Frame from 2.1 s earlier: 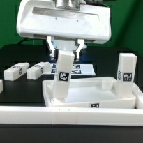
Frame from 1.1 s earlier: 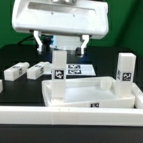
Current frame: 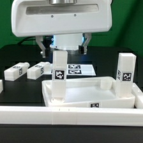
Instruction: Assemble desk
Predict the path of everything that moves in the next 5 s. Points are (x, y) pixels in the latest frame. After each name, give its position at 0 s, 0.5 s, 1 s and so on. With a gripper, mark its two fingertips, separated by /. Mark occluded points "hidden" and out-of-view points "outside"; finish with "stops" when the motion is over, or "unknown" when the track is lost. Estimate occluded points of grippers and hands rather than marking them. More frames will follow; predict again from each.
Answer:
white desk leg: (59, 76) (59, 76) (58, 76) (59, 76) (62, 76) (68, 76) (70, 77) (70, 77) (70, 77) (71, 77) (72, 77)
white desk leg: (126, 75) (126, 75) (126, 75) (126, 75) (125, 72) (122, 68) (121, 68) stops
white desk top: (88, 95) (88, 95) (88, 95) (88, 94) (87, 93) (84, 90) stops
gripper: (51, 56)/(80, 54) (42, 58)/(72, 56) (50, 60)/(64, 59) (51, 60)/(65, 59) (56, 60)/(67, 60) (64, 60)/(72, 62) (59, 60)/(83, 62) (57, 63)/(86, 62) (57, 64)/(85, 61) (62, 63)/(82, 61) (66, 63)/(78, 62)

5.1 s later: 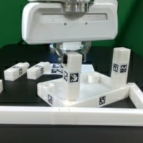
white desk leg: (72, 77) (77, 77) (86, 77) (89, 78) (91, 78) (91, 78) (92, 78) (93, 77) (95, 77) (103, 77) (108, 78)
white desk leg: (120, 67) (117, 64) (109, 62) (112, 62) (115, 62) (115, 62) (115, 62) (114, 62) (113, 61) (110, 60) (109, 60)
white desk top: (83, 90) (82, 90) (79, 90) (82, 90) (84, 90) (84, 90) (84, 90) (84, 90) (84, 90) (86, 90) (87, 90)
gripper: (66, 63)/(79, 62) (72, 63)/(85, 63) (81, 63)/(91, 64) (83, 62)/(96, 65) (77, 63)/(104, 64) (77, 64)/(107, 64) (80, 66)/(107, 63) (87, 65)/(100, 64) (88, 64)/(101, 64) (96, 64)/(108, 66) (101, 64)/(110, 67)

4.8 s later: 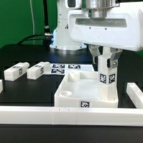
white desk leg: (108, 78) (110, 78) (110, 78) (110, 78) (110, 78) (112, 78) (114, 78) (119, 78) (124, 79) stops
white desk leg: (108, 60) (109, 60) (109, 60) (109, 60) (109, 60) (108, 60) (107, 60) (112, 60) (118, 60) stops
white desk top: (87, 90) (88, 90) (88, 90) (88, 90) (88, 90) (90, 90) (92, 91) (96, 91) (100, 91) stops
gripper: (101, 64)/(110, 67) (95, 64)/(119, 67) (98, 66)/(128, 66) (98, 67)/(126, 65) (100, 67)/(124, 64) (106, 66)/(118, 65) (108, 66)/(121, 66) (117, 65)/(128, 67) (113, 65)/(133, 68) (110, 65)/(140, 66) (113, 66)/(140, 64)

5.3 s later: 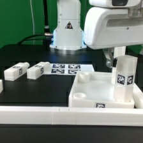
white desk leg: (125, 79) (125, 79) (126, 79) (125, 79) (115, 78) (117, 78) (119, 79) stops
white desk leg: (119, 60) (119, 60) (119, 60) (119, 61) (123, 61) (120, 60) (118, 60) stops
white desk top: (101, 91) (101, 91) (101, 91) (100, 91) (96, 89) (96, 89) (97, 90) stops
gripper: (115, 66)/(139, 63) (121, 65)/(132, 63) (121, 64)/(133, 64) (121, 65)/(135, 65) (112, 63)/(125, 65) (106, 61)/(132, 67) (105, 47)/(132, 50) (98, 45)/(124, 48) (96, 45)/(122, 47) (70, 62)/(96, 63) (65, 68)/(90, 69)

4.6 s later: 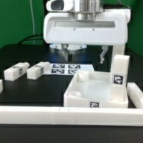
white desk leg: (119, 79) (119, 79) (119, 79) (119, 79) (120, 78) (121, 78) (123, 77) (124, 75) (124, 72) (120, 68) (113, 64)
white desk leg: (118, 60) (118, 60) (118, 60) (118, 60) (117, 60) (116, 59) (115, 59) (113, 59) hidden hidden hidden
white desk top: (97, 90) (97, 90) (97, 90) (97, 90) (97, 90) (98, 90) (98, 89) (98, 88) (93, 86) (87, 85) (78, 85)
gripper: (71, 62)/(97, 63) (62, 72)/(87, 73) (57, 87)/(81, 89) (57, 88)/(81, 90) (64, 92)/(79, 93) (70, 92)/(73, 92) (70, 92)/(73, 92) (70, 92)/(73, 92) (69, 93)/(71, 93) (68, 93)/(70, 93) (72, 95)/(74, 94)

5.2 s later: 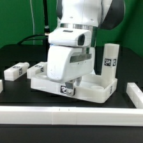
white desk leg: (110, 63) (103, 62) (108, 64) hidden hidden hidden (121, 68) stops
white desk leg: hidden (49, 57) (52, 59) (55, 61) (58, 63) (62, 65) stops
white desk top: (75, 84) (71, 86) (76, 89) (81, 91) (87, 94) (93, 96) stops
gripper: (72, 95)/(73, 94) (75, 95)/(75, 95) (83, 101)/(83, 100) (90, 103)/(89, 102) (101, 107)/(100, 106) (104, 107)/(103, 105) (93, 97)/(92, 86) (71, 83)/(74, 74) (64, 83)/(73, 75) (53, 77)/(74, 72) (38, 72)/(65, 70)

